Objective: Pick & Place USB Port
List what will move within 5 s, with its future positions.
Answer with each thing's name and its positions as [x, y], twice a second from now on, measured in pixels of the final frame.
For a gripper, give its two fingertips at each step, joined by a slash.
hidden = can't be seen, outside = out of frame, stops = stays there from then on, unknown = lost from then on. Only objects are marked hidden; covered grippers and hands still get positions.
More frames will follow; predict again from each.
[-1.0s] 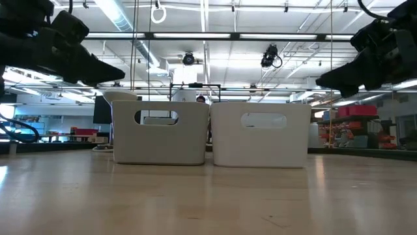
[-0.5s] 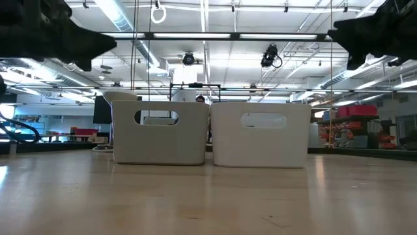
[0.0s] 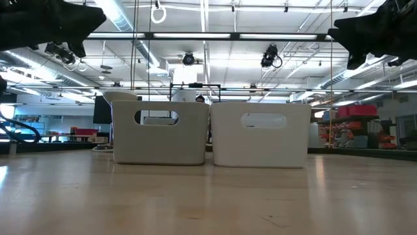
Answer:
robot's left gripper: [106, 16]/[103, 11] [109, 22]/[107, 18] [111, 26]/[110, 22] [112, 29]/[110, 25] [106, 57]/[102, 53] [107, 54]/[103, 50] stops
robot's right gripper: [333, 25]/[328, 33] [332, 28]/[327, 35] [334, 61]/[327, 65] stops

